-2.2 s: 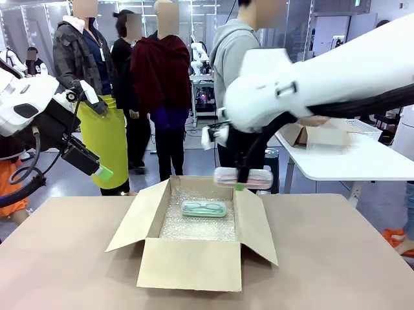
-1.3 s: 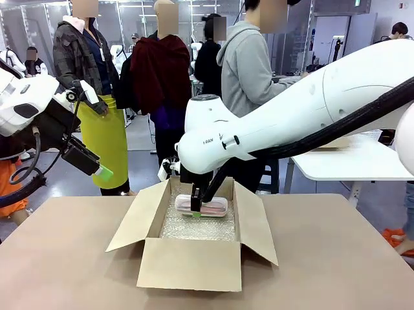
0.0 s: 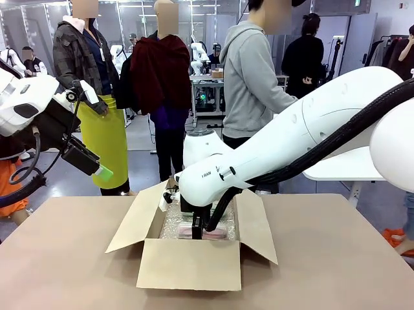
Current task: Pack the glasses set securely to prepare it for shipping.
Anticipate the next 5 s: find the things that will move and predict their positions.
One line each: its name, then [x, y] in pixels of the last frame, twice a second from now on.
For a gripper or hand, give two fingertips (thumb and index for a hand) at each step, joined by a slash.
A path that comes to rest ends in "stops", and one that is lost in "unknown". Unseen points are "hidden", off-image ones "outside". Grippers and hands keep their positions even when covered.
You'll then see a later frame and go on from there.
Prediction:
robot's right gripper: [200, 228]/[197, 242] [201, 221]/[197, 242] [200, 208]/[195, 229] [200, 209]/[196, 230] [200, 209]/[195, 230] [200, 206]/[195, 226] [217, 177]/[211, 196] [265, 161]/[252, 178] [316, 171]/[298, 184] [343, 168]/[321, 178] [344, 169]/[321, 179]

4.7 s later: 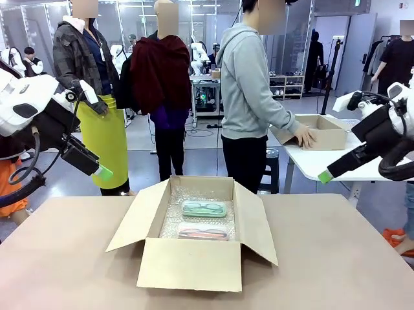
robot's left gripper: [110, 177]/[99, 161] [110, 177]/[99, 161] [110, 177]/[99, 161] [107, 177]/[92, 167] [106, 192]/[93, 193] [96, 208]/[90, 223] [109, 207]/[103, 224] [109, 208]/[104, 225] [119, 206]/[114, 224] [125, 208]/[121, 227] [134, 208]/[132, 224]

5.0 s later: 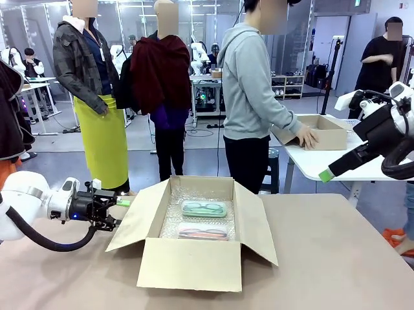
pink glasses case with clear lid: [203, 232] [203, 232] [203, 232] [203, 232] [202, 232] [167, 232] [132, 231] [96, 231] stops
green glasses case with clear lid: [204, 209] [204, 209] [204, 209] [204, 209] [202, 209] [170, 208] [138, 208] [106, 207] stops
cardboard box lined with bubble wrap: [195, 231] [194, 230] [194, 230] [194, 230] [192, 231] [155, 230] [117, 229] [80, 229] stops
cardboard box lined with bubble wrap: [315, 132] [315, 132] [315, 132] [314, 133] [312, 134] [310, 136] [308, 137] [307, 138] [309, 133] [311, 127] [305, 125]
hand on the left: [312, 130]/[319, 141] [312, 130]/[319, 141] [312, 130]/[318, 141] [309, 131]/[316, 142] [307, 133]/[314, 143] [305, 136]/[311, 146] [302, 139]/[308, 149] [299, 142]/[305, 152] [295, 132]/[303, 142] [290, 122]/[300, 131] [268, 121]/[278, 131]
hand on the right: outside outside outside outside outside outside outside [283, 121]/[294, 119] [300, 117]/[310, 116] [317, 113]/[325, 113] [309, 113]/[317, 115]
robot's left gripper: [134, 208]/[132, 224] [127, 207]/[127, 214] [126, 210]/[127, 211] [126, 210]/[126, 211] [123, 210]/[123, 211] [77, 208]/[77, 208] [32, 211]/[33, 212] [7, 211]/[8, 212] [6, 211]/[6, 212] [5, 210]/[5, 213] outside

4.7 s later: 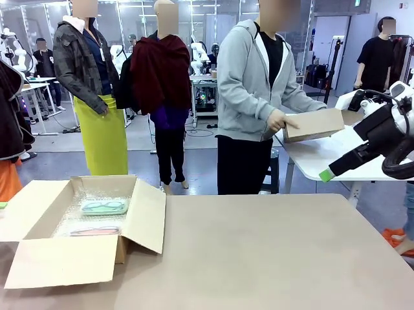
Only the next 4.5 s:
cardboard box lined with bubble wrap: [312, 125] [299, 124] [279, 135] [230, 184] [196, 211] [199, 229] stops
hand on the left: [288, 118]/[299, 127] [255, 124]/[263, 134] [220, 130]/[223, 140] [179, 140]/[173, 149] [161, 162]/[155, 164] [168, 172]/[161, 177] [173, 176]/[167, 181] [182, 178]/[176, 185] [207, 173]/[201, 179] [241, 162]/[234, 167]
hand on the right: [323, 112]/[332, 112] [299, 114]/[306, 117] [275, 124]/[280, 127] [247, 157]/[251, 155] [225, 170]/[231, 170] [225, 173]/[233, 178] [244, 176]/[250, 180] [254, 170]/[257, 173] outside outside
robot's left gripper: [2, 207]/[3, 213] outside outside [11, 153]/[8, 149] [36, 177]/[32, 166] stops

